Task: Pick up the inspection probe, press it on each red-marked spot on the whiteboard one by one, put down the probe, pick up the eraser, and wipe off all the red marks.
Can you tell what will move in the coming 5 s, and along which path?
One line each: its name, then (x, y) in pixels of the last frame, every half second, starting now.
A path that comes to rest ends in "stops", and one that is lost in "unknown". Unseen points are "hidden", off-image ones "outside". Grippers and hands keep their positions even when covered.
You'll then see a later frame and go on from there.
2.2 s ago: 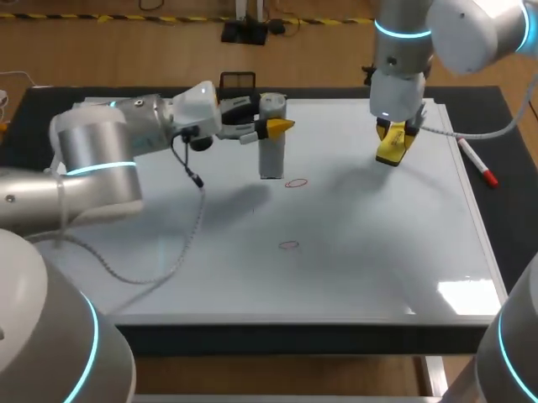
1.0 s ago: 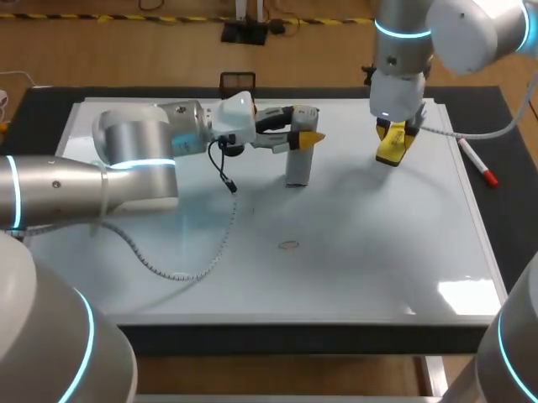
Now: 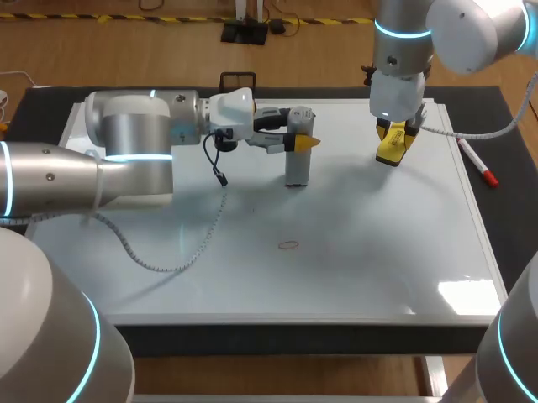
grey cylindrical inspection probe: (298, 147) (298, 137) (259, 130) (220, 123) (175, 129) (150, 137) stops
yellow whiteboard eraser: (395, 143) (395, 143) (395, 143) (395, 143) (395, 143) (390, 143) (365, 149) (326, 161) (290, 176) (281, 183) (288, 183)
robot's left gripper: (310, 127) (309, 116) (279, 102) (228, 96) (175, 103) (150, 112) stops
robot's right gripper: (397, 141) (397, 141) (397, 141) (397, 141) (397, 141) (397, 141) (370, 144) (324, 160) (288, 175) (279, 181) (288, 183)

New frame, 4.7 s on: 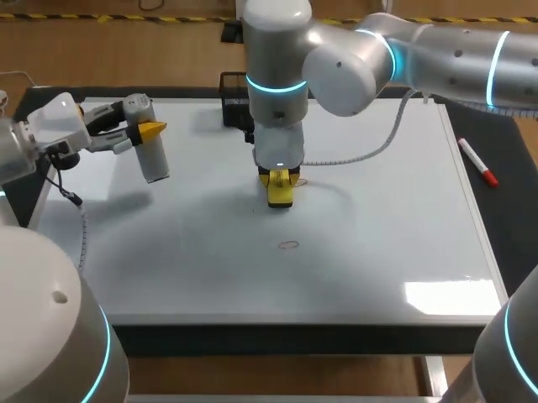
grey cylindrical inspection probe: (146, 139) (146, 139) (146, 139) (146, 139) (146, 139) (146, 139) (146, 139) (185, 166) (223, 193) (261, 208) (285, 207)
yellow whiteboard eraser: (280, 185) (293, 182) (313, 180) (330, 170) (362, 155) (374, 152) (385, 149) stops
robot's left gripper: (150, 112) (150, 112) (150, 112) (150, 112) (150, 112) (150, 112) (151, 113) (185, 143) (229, 173) (274, 185) (300, 186)
robot's right gripper: (280, 182) (293, 181) (315, 178) (331, 168) (365, 152) (387, 147) stops

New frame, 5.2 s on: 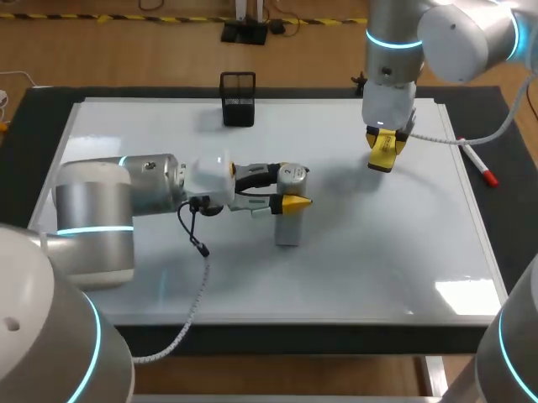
grey cylindrical inspection probe: (290, 205) (292, 208) (293, 209) (289, 206) (266, 186) (214, 174) (163, 169) (140, 172) stops
yellow whiteboard eraser: (385, 149) (385, 149) (385, 149) (385, 149) (385, 149) (385, 149) (385, 149) (383, 150) (368, 157) (331, 177) (290, 207)
robot's left gripper: (302, 184) (305, 187) (305, 190) (306, 190) (284, 166) (226, 151) (164, 142) (144, 146) stops
robot's right gripper: (387, 147) (387, 147) (387, 147) (387, 147) (387, 147) (387, 147) (387, 147) (387, 147) (370, 154) (334, 174) (289, 204)

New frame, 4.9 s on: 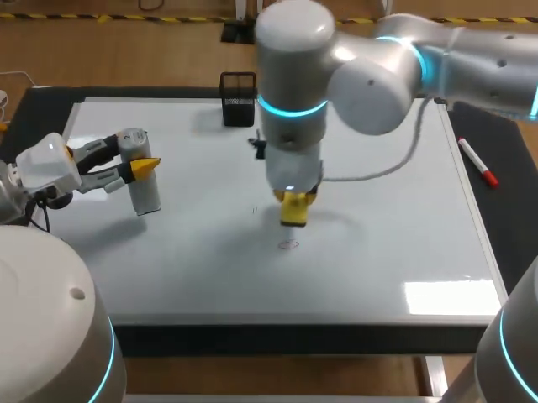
yellow whiteboard eraser: (295, 202) (272, 226) (269, 240) (271, 243) (281, 242) (302, 238) (314, 224) (321, 208) (320, 201) (308, 175) (294, 144)
robot's right gripper: (298, 199) (272, 222) (268, 239) (270, 241) (281, 241) (303, 235) (314, 229) (322, 201) (322, 201) (312, 163) (295, 137)

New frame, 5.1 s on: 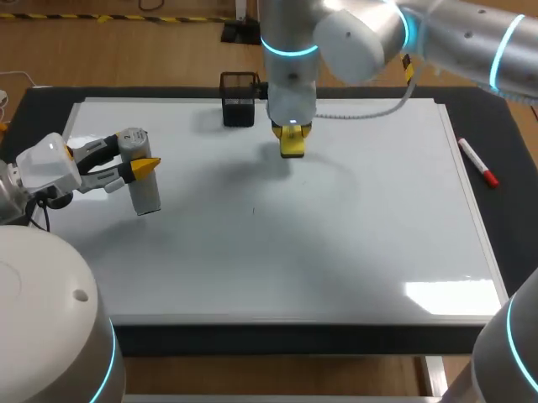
yellow whiteboard eraser: (292, 138) (288, 123) (289, 118) stops
robot's right gripper: (293, 134) (288, 119) (291, 115) (287, 115) (287, 115) (289, 114) (309, 104) (330, 86) (348, 70) (354, 64) (354, 64)

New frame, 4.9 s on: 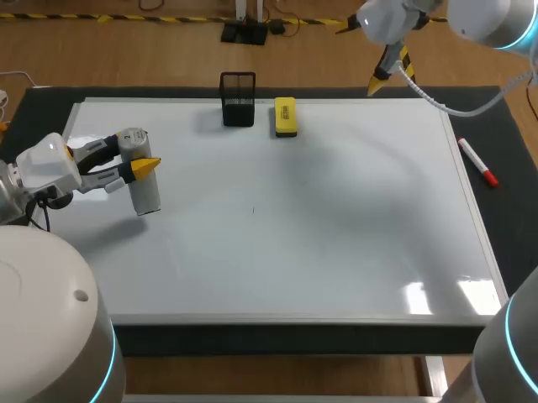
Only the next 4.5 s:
grey cylindrical inspection probe: (140, 172) (145, 157) (165, 108) (186, 67) (208, 47) (227, 40) (234, 44) (237, 52) (239, 60) (239, 65)
robot's left gripper: (144, 146) (149, 131) (170, 81) (194, 38) (216, 22) (236, 15) (242, 21) (244, 29) (246, 36) (246, 42)

